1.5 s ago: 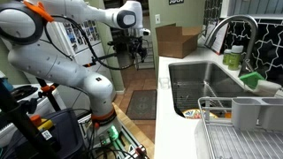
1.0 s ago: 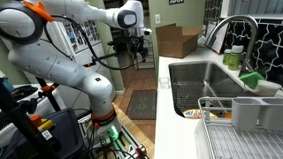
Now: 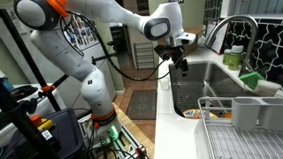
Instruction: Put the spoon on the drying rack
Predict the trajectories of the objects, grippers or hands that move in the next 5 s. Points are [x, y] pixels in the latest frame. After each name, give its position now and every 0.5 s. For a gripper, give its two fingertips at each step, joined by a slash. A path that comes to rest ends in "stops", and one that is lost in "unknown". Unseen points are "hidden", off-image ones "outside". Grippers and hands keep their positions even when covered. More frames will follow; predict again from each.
gripper: [184, 76]/[177, 69] [188, 91]/[181, 84] [189, 107]/[180, 101] [186, 119]/[177, 111] [187, 121]/[178, 113] [183, 123]/[179, 118] [180, 121]/[179, 121] [179, 114]/[179, 114] [179, 116]/[178, 115] [182, 118]/[178, 113] [183, 119]/[177, 113]

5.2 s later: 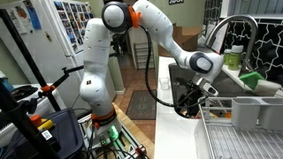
gripper: [184, 120]/[177, 113] [181, 121]/[178, 118] [182, 119]/[182, 119] [184, 115]/[184, 115] [188, 118]/[184, 114] [193, 122]/[188, 117] [195, 124]/[189, 115] [196, 123]/[189, 115] [200, 124]/[193, 115] [203, 129]/[195, 120] [203, 132]/[198, 125]

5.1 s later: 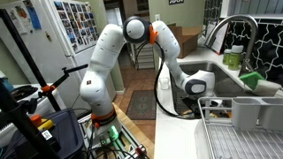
metal serving spoon with black handle: hidden hidden hidden [204, 115] [207, 107] [211, 98] [213, 90] [213, 90] [229, 78] [246, 66] [260, 64]
gripper: [203, 131]/[198, 126] [202, 129]/[200, 128] [202, 125]/[200, 123] [204, 117]/[203, 115] [201, 110]/[200, 109] [201, 102]/[200, 101] [202, 94]/[201, 92] [202, 94]/[201, 92] [212, 82]/[211, 81] [245, 68]/[244, 67] [278, 62]/[276, 62]

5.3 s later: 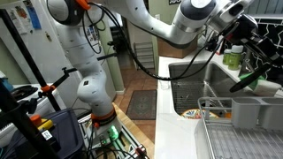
metal serving spoon with black handle: [269, 66] [272, 72] [271, 76] [269, 80] [267, 87] [267, 88] [265, 87] [263, 81] stops
gripper: outside/[280, 64] outside outside/[280, 72] [279, 80]/[276, 79] [276, 89]/[273, 88] [276, 90]/[273, 89] [277, 100]/[270, 96] [280, 104]/[268, 97] [278, 105]/[267, 96] [275, 103]/[264, 94] [273, 100]/[261, 91]

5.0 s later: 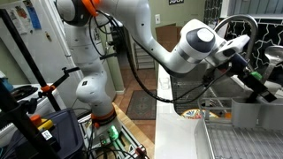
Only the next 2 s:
gripper: [273, 100]/[261, 91] [268, 92]/[256, 83] [251, 72]/[240, 66] [226, 49]/[218, 45] [228, 31]/[214, 29]

